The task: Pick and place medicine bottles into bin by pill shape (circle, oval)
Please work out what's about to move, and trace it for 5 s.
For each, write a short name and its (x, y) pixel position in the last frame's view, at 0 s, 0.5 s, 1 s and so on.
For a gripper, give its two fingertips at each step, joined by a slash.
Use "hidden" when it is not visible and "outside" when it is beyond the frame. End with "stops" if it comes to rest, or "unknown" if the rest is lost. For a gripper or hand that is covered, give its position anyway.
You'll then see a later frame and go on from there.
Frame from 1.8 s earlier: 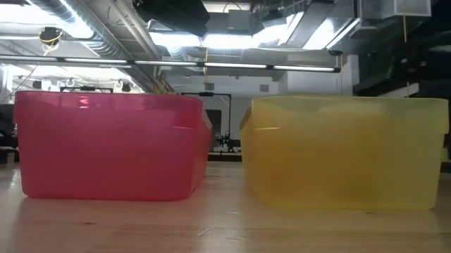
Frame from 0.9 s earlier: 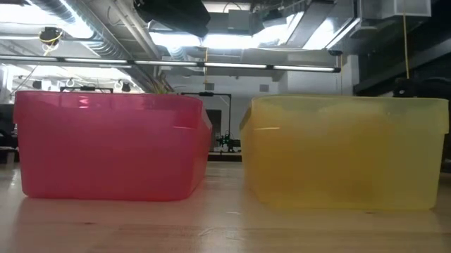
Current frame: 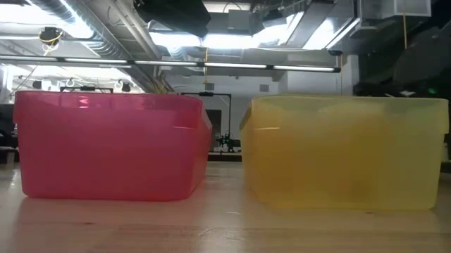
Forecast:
clear medicine bottle: hidden hidden hidden hidden hidden (218, 24) (220, 30) (214, 22) (213, 21) (219, 32) (210, 36)
robot's left gripper: (206, 34)/(209, 24) (206, 34)/(209, 24) (206, 34)/(209, 24) (207, 34)/(210, 24) (210, 32)/(214, 23) (208, 32)/(213, 21) (208, 32)/(214, 9) (217, 29)/(226, 4) (228, 23)/(235, 3) (234, 34)/(241, 18) (233, 33)/(238, 20)
robot's right gripper: (343, 168)/(355, 165) (342, 168)/(352, 165) (336, 161)/(340, 161) (292, 97)/(294, 98) (253, 62)/(251, 69) (198, 35)/(197, 46) (201, 45)/(200, 55) (194, 28)/(193, 40) (194, 30)/(193, 41) (199, 44)/(198, 54) (201, 45)/(200, 60)

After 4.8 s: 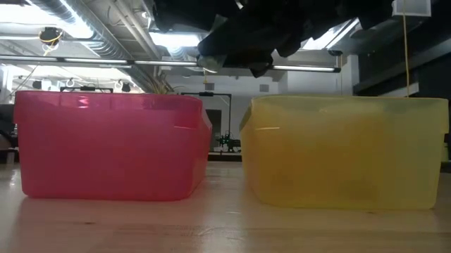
clear medicine bottle: (223, 38) (192, 33) (161, 28) (130, 23) (137, 45) (144, 67) (151, 89) hidden hidden hidden hidden
robot's left gripper: (233, 34)/(239, 21) (228, 31)/(233, 18) outside (149, 19)/outside (158, 45)/(160, 26) (163, 74)/(166, 61) (164, 77)/(168, 68) (164, 100)/(168, 94) (158, 109)/(159, 103) stops
robot's right gripper: (201, 48)/(200, 58) (205, 48)/(203, 67) (261, 61)/(258, 76) (316, 49)/(318, 56) (340, 61)/(343, 65) stops

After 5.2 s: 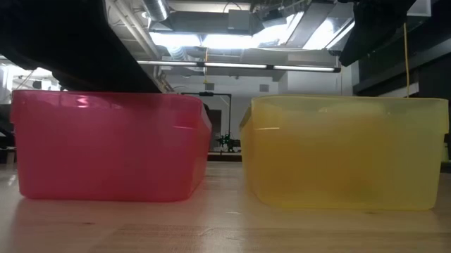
robot's left gripper: (160, 110)/(163, 105) (160, 111)/(163, 103) (166, 91)/(170, 75) (170, 50)/(176, 23) outside outside outside (150, 0)/outside (134, 33)/(126, 17) (129, 67)/(121, 54) (122, 92)/(115, 83)
robot's right gripper: (341, 62)/(343, 66) (341, 62)/(343, 66) (341, 62)/(343, 66) (341, 62)/(343, 65) (340, 62)/(342, 65) (340, 61)/(340, 64) (351, 35)/(351, 43) (370, 12)/(362, 28) (366, 24)/(361, 37) (366, 30)/(361, 42) (369, 44)/(365, 55)

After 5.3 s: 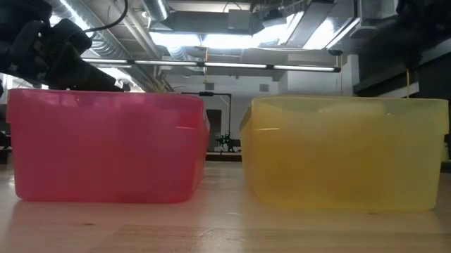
robot's right gripper: (366, 46)/(364, 57) (356, 72)/(355, 82) (353, 92)/(354, 98) (353, 100)/(354, 105) (352, 98)/(353, 103) (356, 76)/(350, 81) (353, 42)/(345, 51) (345, 96)/(341, 100) stops

